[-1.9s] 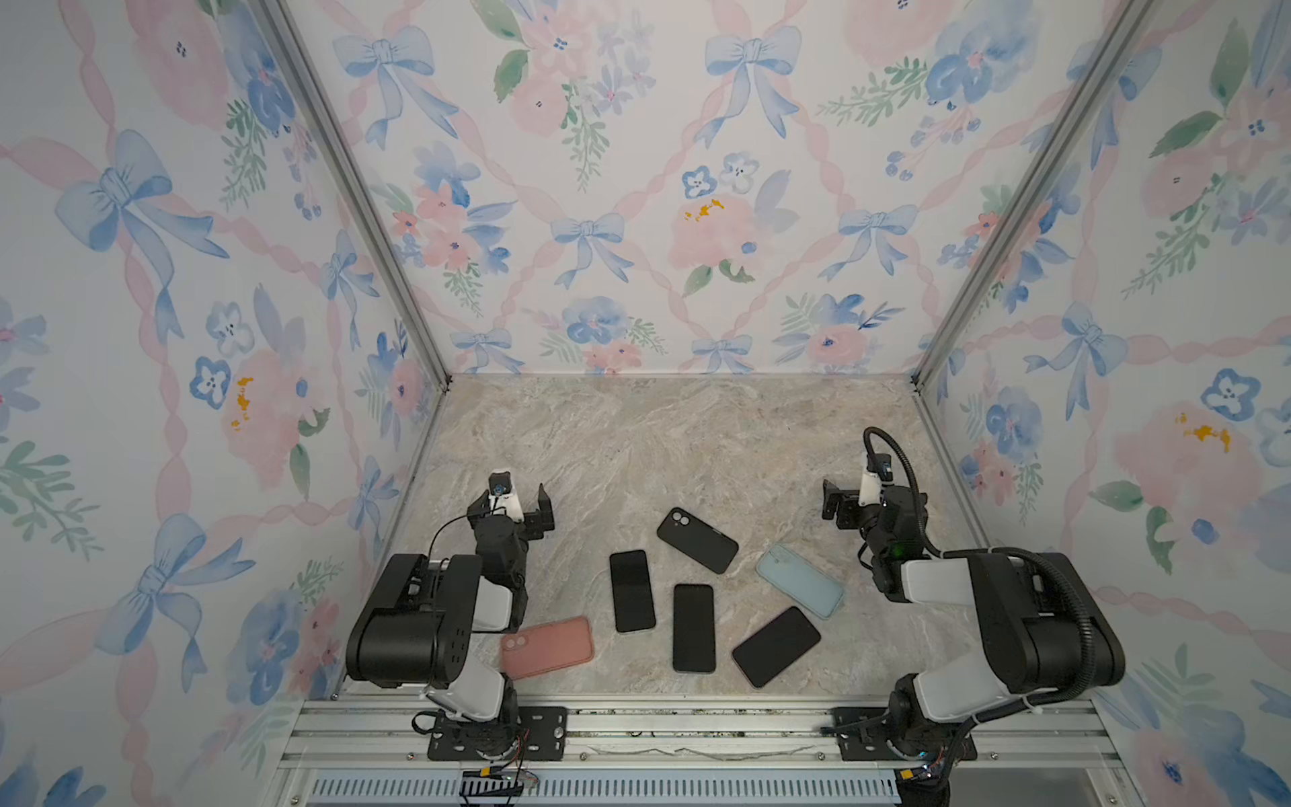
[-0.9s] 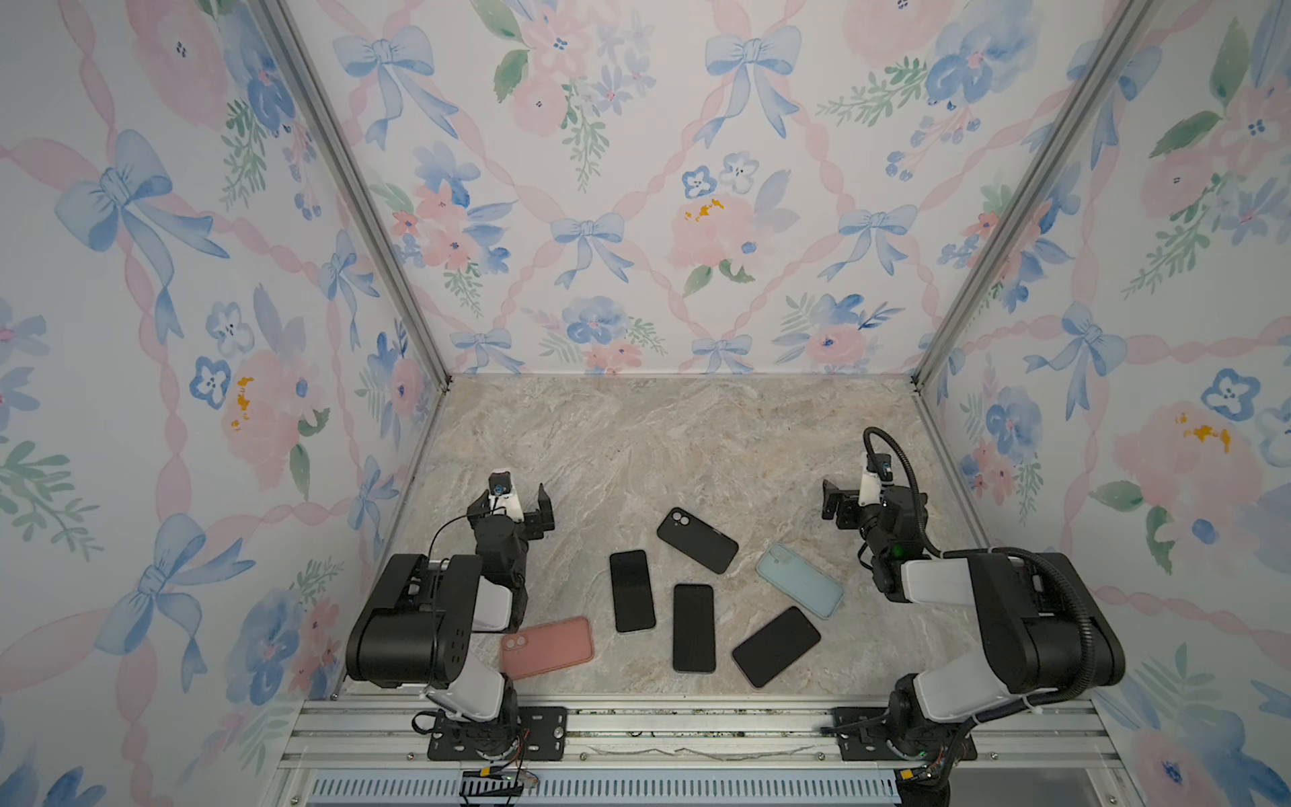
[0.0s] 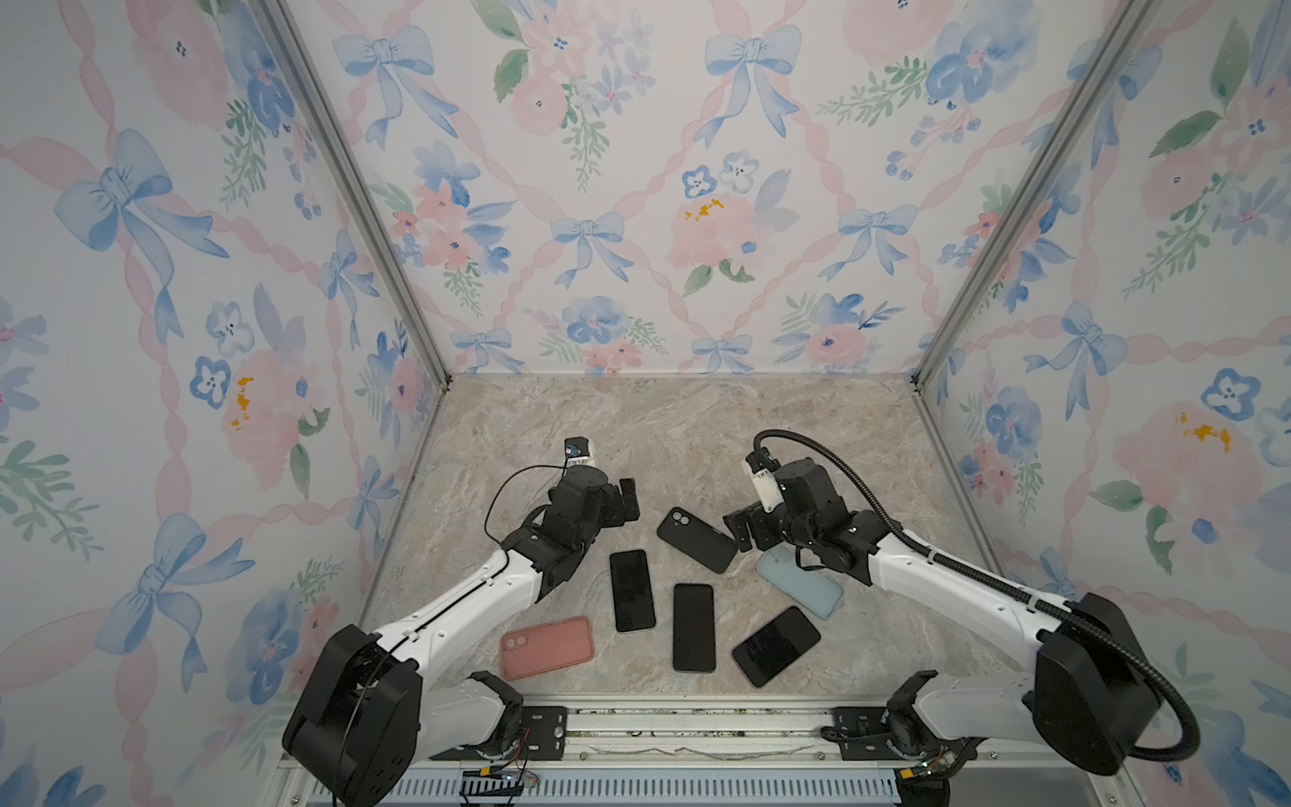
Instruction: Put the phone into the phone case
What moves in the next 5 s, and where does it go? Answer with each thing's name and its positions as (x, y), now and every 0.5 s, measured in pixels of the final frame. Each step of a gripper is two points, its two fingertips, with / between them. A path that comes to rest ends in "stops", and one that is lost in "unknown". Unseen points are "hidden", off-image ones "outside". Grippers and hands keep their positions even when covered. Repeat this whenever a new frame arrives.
black phone case: (698, 539) (698, 539) (698, 539) (698, 539) (696, 535) (692, 530) (688, 518) (682, 505) stops
robot's left gripper: (582, 487)/(631, 482) (600, 535)/(646, 531) (607, 550)/(653, 546) (615, 555)/(660, 551) (619, 553)/(664, 549) (620, 556)/(664, 551) (622, 554)/(666, 550) (619, 551)/(662, 545) (619, 556)/(661, 549) (612, 584)/(655, 578) (607, 595)/(651, 589)
robot's right gripper: (726, 520)/(768, 498) (705, 575)/(742, 548) (727, 571)/(762, 553) (710, 539)/(731, 529) (706, 528)/(717, 522) (707, 525)/(709, 524) (699, 512)/(699, 512) (698, 498)/(698, 498) (692, 497)/(706, 495) (687, 559)/(718, 551) (666, 627)/(717, 612)

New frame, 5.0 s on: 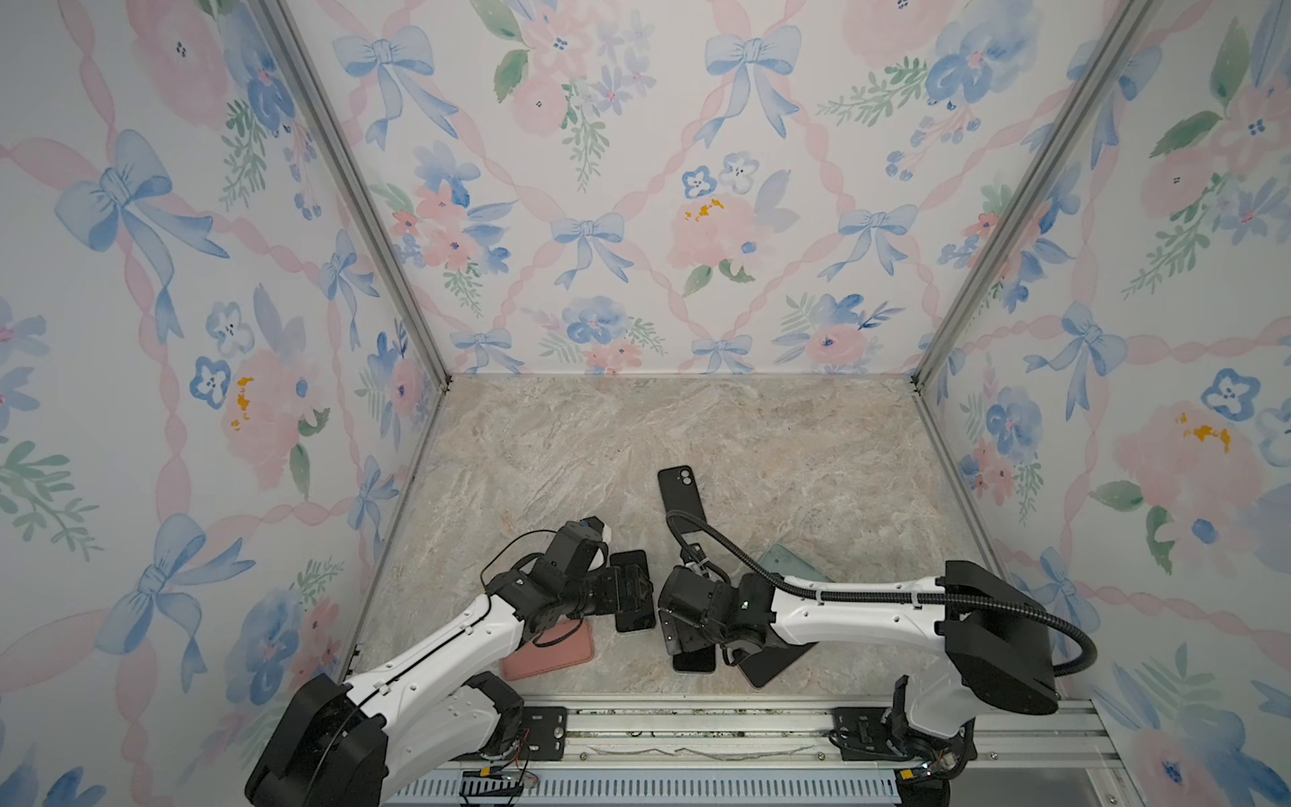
black phone: (694, 627) (694, 627) (696, 627) (696, 622) (704, 601) (704, 594) (704, 593) (704, 593) (704, 593) (704, 593) (705, 581)
robot's left gripper: (607, 595)/(651, 589) (607, 595)/(651, 588) (607, 595)/(651, 588) (610, 590)/(654, 583) (631, 568)/(660, 559) (655, 569)/(676, 560) (669, 568)/(682, 562) (681, 562)/(689, 558) stops
robot's right gripper: (667, 629)/(717, 613) (672, 636)/(722, 623) (677, 634)/(717, 624) (676, 627)/(712, 617) (683, 604)/(716, 594) (686, 598)/(717, 589) (686, 596)/(716, 587) (686, 595)/(717, 587) (686, 595)/(716, 587) (683, 598)/(721, 587) (689, 575)/(730, 568)

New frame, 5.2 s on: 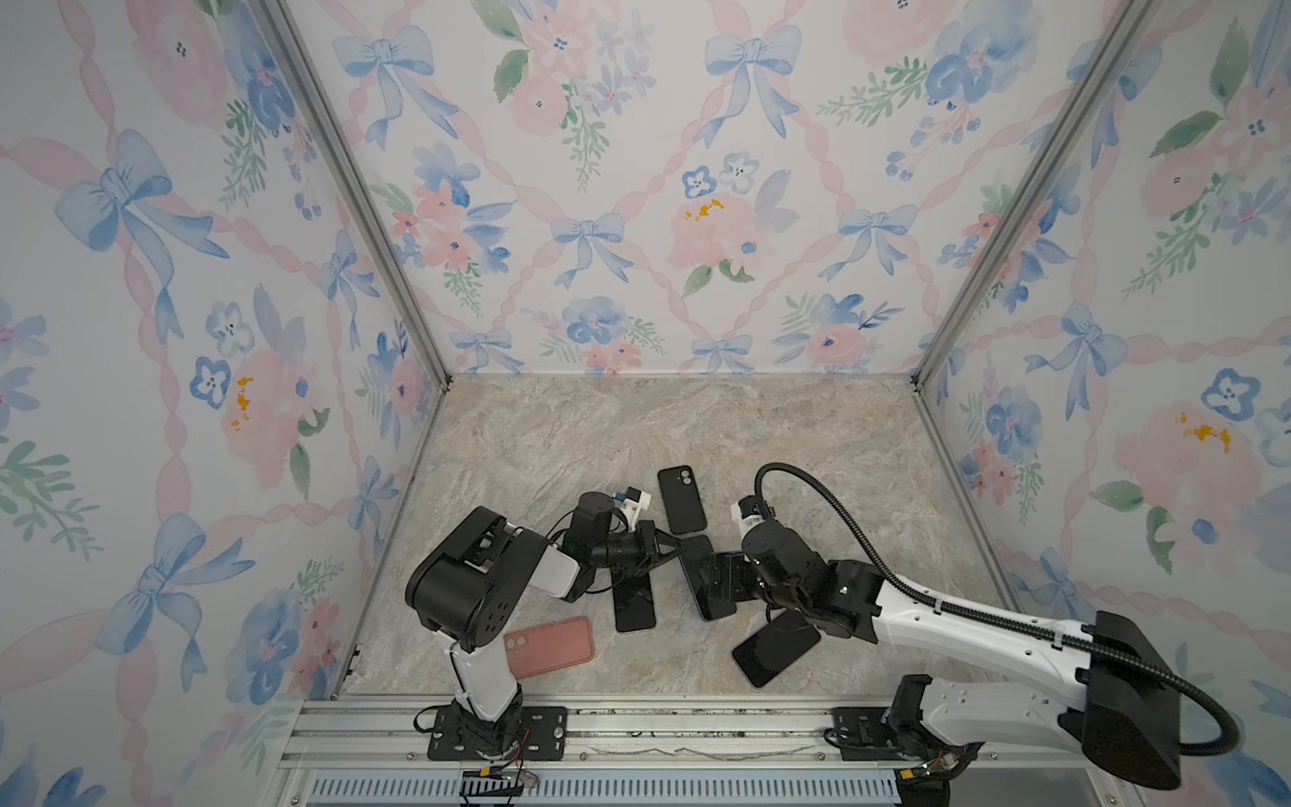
black phone: (706, 577) (709, 541) (712, 516) (714, 510) (716, 509) (720, 514) (736, 526) stops
robot's left gripper: (685, 549)/(686, 548) (683, 520)/(683, 519) (685, 495)/(685, 494) (686, 494)/(686, 492) (686, 493)/(686, 491) (686, 500)/(687, 491) (668, 464)/(680, 455) (651, 459)/(673, 462) (651, 448)/(673, 458) (663, 458)/(681, 468) (661, 469)/(674, 477)
robot's right gripper: (696, 565)/(736, 562) (725, 542)/(747, 564) (745, 532)/(752, 556) (738, 528)/(740, 541) (736, 530)/(736, 535) (740, 528)/(740, 531) (756, 534)/(757, 537) stops

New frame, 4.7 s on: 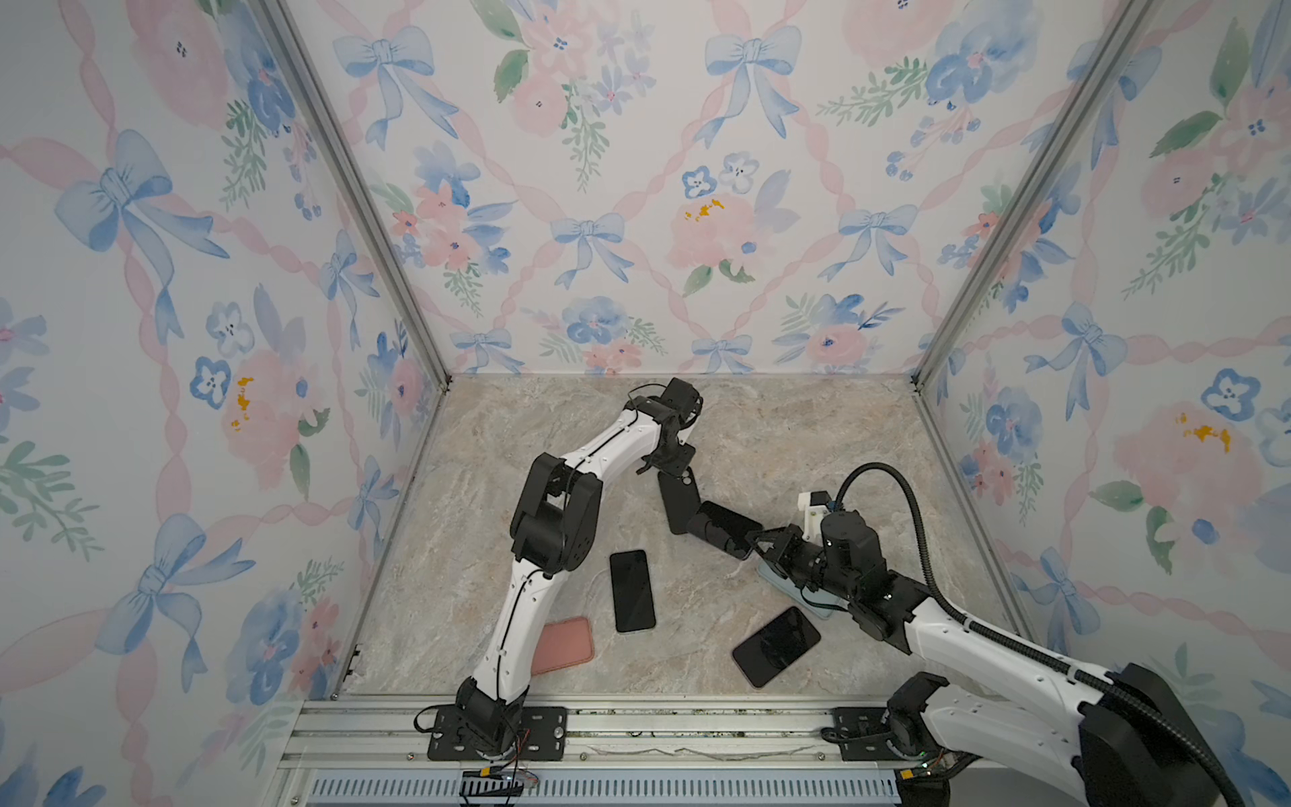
black phone: (726, 531) (730, 529) (730, 529) (730, 530) (741, 537) (747, 543) stops
robot's left gripper: (664, 460)/(678, 468) (656, 472)/(668, 478) (644, 473)/(656, 478) (633, 503)/(654, 505) (648, 525)/(678, 522) (667, 540)/(696, 537) (686, 544)/(715, 541) (701, 536)/(729, 533) (684, 528)/(714, 523) (679, 549)/(710, 544) (691, 535)/(719, 530)
robot's right gripper: (748, 536)/(749, 537) (752, 536)/(754, 537) (753, 535)/(754, 537) (752, 536)/(753, 538) (762, 545)/(764, 547) stops

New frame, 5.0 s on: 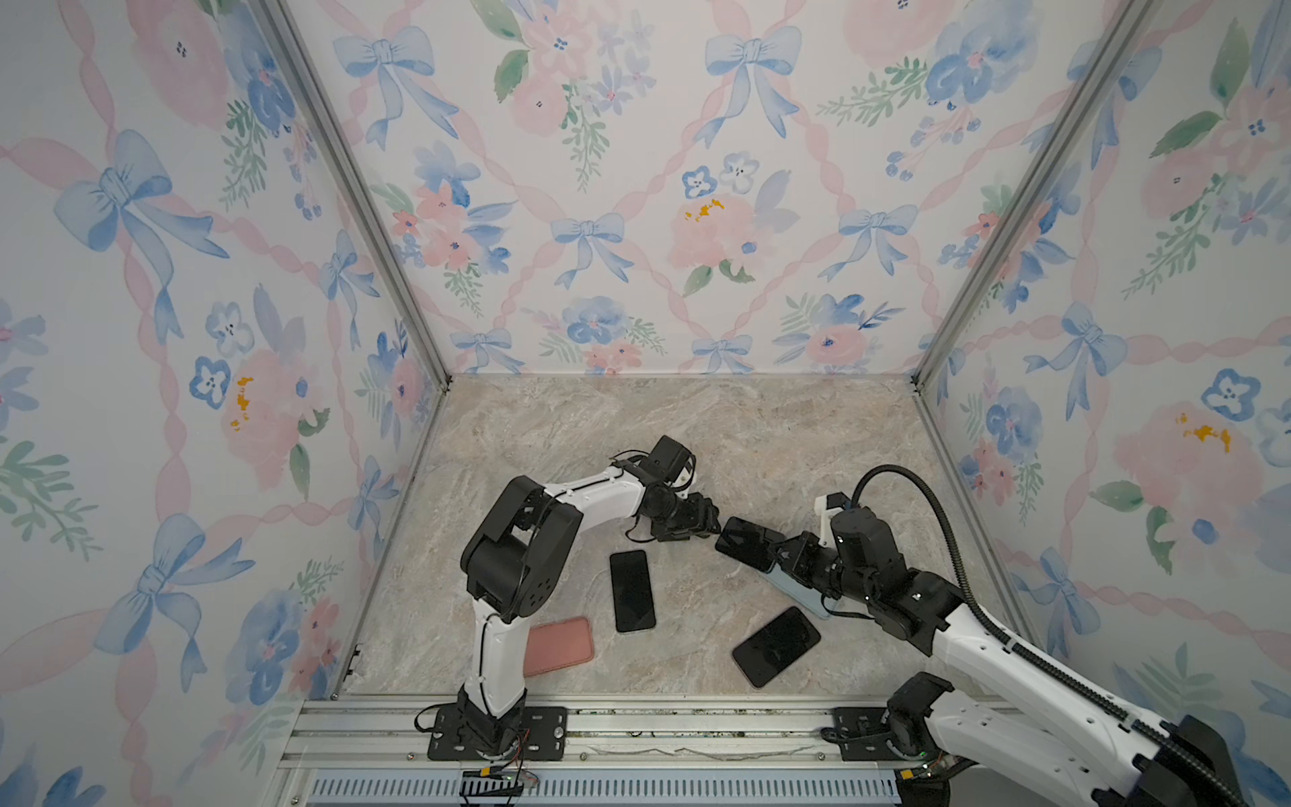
black phone: (750, 545) (706, 514) (687, 502) (686, 502) (685, 502) (684, 501) (682, 500) (682, 508) (685, 517) stops
robot's left gripper: (691, 535)/(719, 530) (636, 483)/(661, 471) (634, 493)/(657, 480) (642, 498)/(664, 486) (645, 499)/(666, 488) (646, 499)/(668, 489) (645, 497)/(668, 488) (646, 498)/(670, 490) (650, 504)/(673, 495) (656, 514)/(678, 505) (651, 519)/(673, 510)
robot's right gripper: (770, 547)/(772, 549) (727, 513)/(729, 515) (706, 497)/(708, 499) (707, 500)/(708, 502) (702, 501)/(703, 502) (699, 501)/(701, 503) (698, 501)/(700, 503) (700, 510)/(705, 515) (700, 521)/(711, 528) (699, 524)/(724, 532) (699, 524)/(728, 529)

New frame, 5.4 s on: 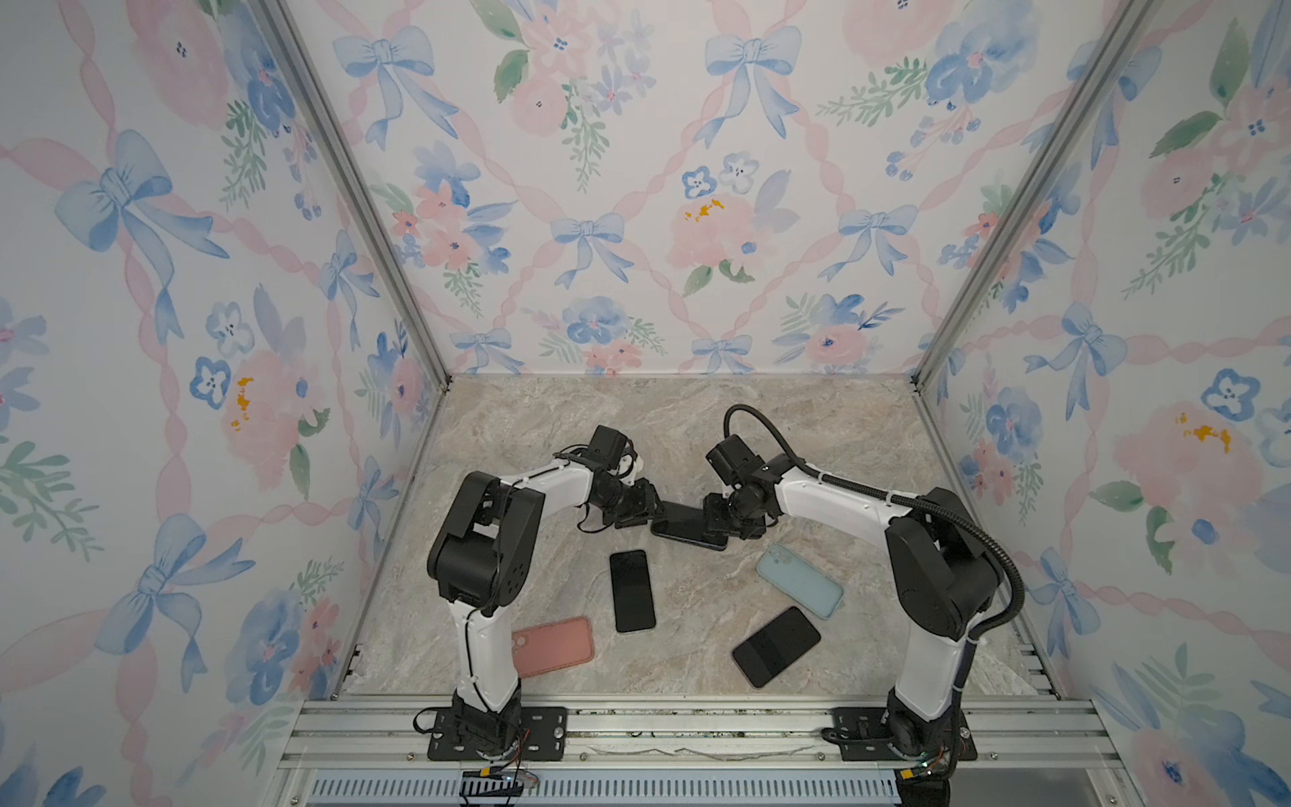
robot's left gripper: (648, 521)/(666, 514) (651, 519)/(665, 515) (654, 518)/(664, 515) (653, 518)/(661, 515) (654, 516)/(657, 515) (652, 514)/(659, 512) (646, 516)/(666, 510) (658, 540)/(684, 534) stops
robot's right gripper: (703, 528)/(731, 531) (709, 533)/(728, 535) (711, 535)/(725, 536) (710, 537)/(722, 538) (711, 536)/(720, 538) (709, 536)/(722, 538) (703, 519)/(730, 517) (702, 501)/(727, 498) (693, 511)/(717, 509) (690, 521)/(713, 518) (689, 535)/(711, 533)

